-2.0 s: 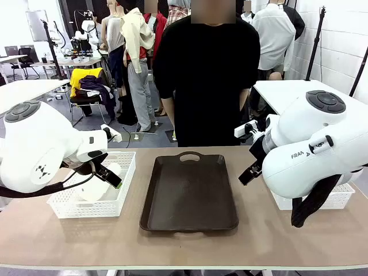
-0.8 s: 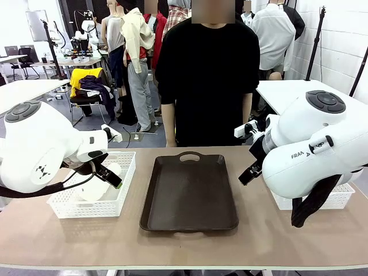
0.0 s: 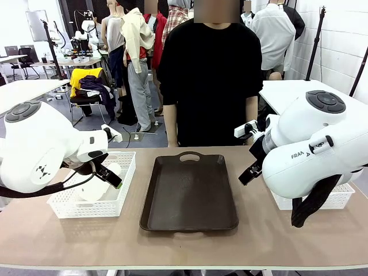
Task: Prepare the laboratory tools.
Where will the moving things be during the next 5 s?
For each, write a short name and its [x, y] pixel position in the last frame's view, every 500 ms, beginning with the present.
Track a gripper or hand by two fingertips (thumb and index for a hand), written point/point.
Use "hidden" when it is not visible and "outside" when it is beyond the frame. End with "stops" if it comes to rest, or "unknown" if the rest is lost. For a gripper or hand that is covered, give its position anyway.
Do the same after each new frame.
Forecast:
robot's left gripper: [120, 186]/[102, 175] [120, 186]/[102, 175] [120, 186]/[102, 175] [117, 184]/[99, 174] [115, 182]/[96, 173] [112, 179]/[93, 170] [109, 157]/[90, 150] [98, 138]/[87, 138] [93, 144]/[86, 145] [93, 143]/[91, 147] [71, 137]/[78, 154]
robot's right gripper: [262, 169]/[243, 183] [262, 169]/[243, 183] [262, 169]/[243, 183] [262, 169]/[243, 183] [262, 169]/[243, 183] [263, 165]/[243, 177] [276, 138]/[255, 144] [298, 139]/[279, 137] [298, 150]/[281, 144] [303, 152]/[288, 140] [329, 143]/[326, 117]

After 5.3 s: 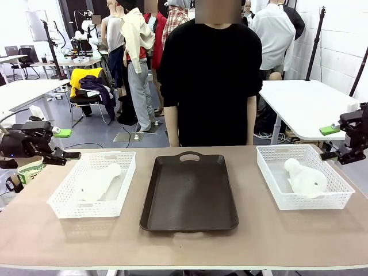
hand on the right: [246, 147]/[248, 155] [257, 135]/[261, 146] [268, 124]/[275, 138] [273, 119]/[280, 135] [272, 119]/[279, 136] [271, 120]/[277, 138] [269, 119]/[274, 138] stops
robot's right gripper: [321, 157]/[321, 132] [328, 158]/[331, 134] [325, 157]/[325, 133] [325, 157]/[327, 132] [325, 157]/[327, 132] [325, 157]/[327, 132] [327, 153]/[327, 130] [323, 123]/[304, 117] [310, 151]/[286, 152] [307, 154]/[284, 155] [305, 161]/[282, 162]

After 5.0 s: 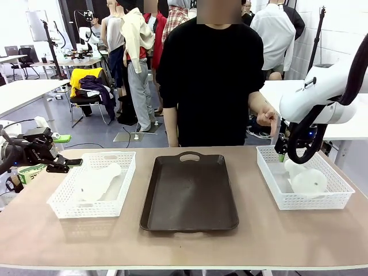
translucent white conical flask: [306, 178] [306, 178] [306, 178] [306, 178] [306, 178] [306, 178] [306, 178] [307, 174] [313, 159] [316, 152] [316, 152]
hand on the left: [178, 152]/[175, 160] [178, 152]/[175, 160] [179, 152]/[177, 160] [179, 152]/[177, 160] [179, 153]/[177, 161] [179, 153]/[177, 161] [179, 153]/[177, 161] [179, 153]/[177, 161] [177, 151]/[175, 160] [177, 151]/[175, 159] [181, 141]/[180, 151]
hand on the right: [267, 120]/[272, 137] [268, 121]/[274, 138] [255, 131]/[258, 136] [248, 141]/[250, 148] [245, 146]/[247, 154] [245, 147]/[247, 155] [245, 146]/[247, 154] [245, 143]/[248, 147] [241, 135]/[241, 142] [239, 142]/[243, 146] [240, 145]/[243, 150]
robot's right gripper: [305, 161]/[282, 162] [307, 167]/[283, 167] [307, 171]/[284, 170] [298, 171]/[286, 171] [299, 170]/[287, 170] [299, 170]/[286, 171] [299, 170]/[286, 171] [299, 168]/[286, 168] [305, 153]/[291, 152] [310, 143]/[296, 142] [309, 145]/[295, 144]

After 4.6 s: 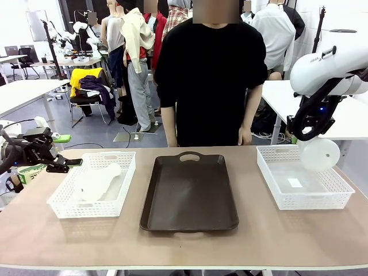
translucent white conical flask: [317, 151] [316, 152] [316, 152] [316, 152] [298, 140] [249, 143] [220, 158] [211, 169] [209, 171] stops
hand on the left: [177, 151]/[175, 159] [182, 139]/[181, 149] [187, 137]/[185, 150] [188, 138]/[186, 151] [188, 138]/[184, 150] [182, 136]/[178, 147] [173, 133]/[166, 134] [168, 118]/[154, 103] [166, 120]/[149, 99] [164, 126]/[147, 102] [163, 127]/[153, 106]
hand on the right: [239, 144]/[244, 147] [240, 145]/[243, 151] [242, 146]/[245, 154] [245, 147]/[247, 155] [246, 147]/[248, 155] outside [245, 148]/[247, 155] stops
robot's right gripper: [309, 143]/[295, 143] [309, 145]/[295, 144] [309, 145]/[295, 144] [309, 145]/[295, 144] [295, 133]/[282, 133] [235, 134]/[223, 136] [203, 151]/[192, 153] [196, 161]/[185, 164] stops

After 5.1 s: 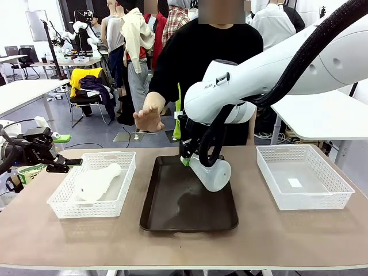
translucent white conical flask: [209, 171] [209, 171] [209, 171] [209, 171] [209, 171] [209, 171] [209, 171] [203, 165] [196, 159] [188, 151] [184, 147]
hand on the left: [163, 126]/[154, 107] [167, 133]/[167, 148] [168, 137]/[164, 145] [160, 147]/[154, 137] [162, 145]/[144, 142] [164, 139]/[139, 147] [159, 127]/[159, 150] [161, 135]/[159, 152] [163, 142]/[160, 153] [164, 147]/[161, 155] [159, 148]/[156, 157]
hand on the right: [246, 147]/[248, 155] [245, 147]/[247, 155] [244, 147]/[247, 155] [245, 147]/[247, 155] [243, 147]/[246, 155] [244, 147]/[246, 155] [244, 147]/[246, 155] [241, 147]/[243, 155] [238, 147]/[240, 155] [234, 147]/[236, 155] [231, 148]/[233, 155]
robot's right gripper: [195, 162]/[185, 164] [195, 162]/[185, 164] [195, 162]/[185, 164] [195, 162]/[185, 164] [195, 162]/[185, 164] [195, 162]/[185, 164] [195, 162]/[185, 164] [195, 162]/[185, 164] [191, 158]/[181, 161] [170, 137]/[163, 139] [166, 130]/[166, 135]

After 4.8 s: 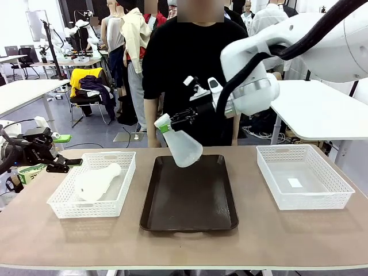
translucent white conical flask: [181, 143] [188, 153] [183, 151] [180, 151] [180, 154] [180, 158] [178, 161] stops
robot's right gripper: [163, 126]/[160, 130] [170, 135]/[171, 141] [169, 134]/[170, 139] [163, 130]/[164, 137] [169, 134]/[169, 141] [171, 139]/[170, 145] [170, 141]/[169, 148] [174, 141]/[172, 152] [177, 133]/[174, 145] stops

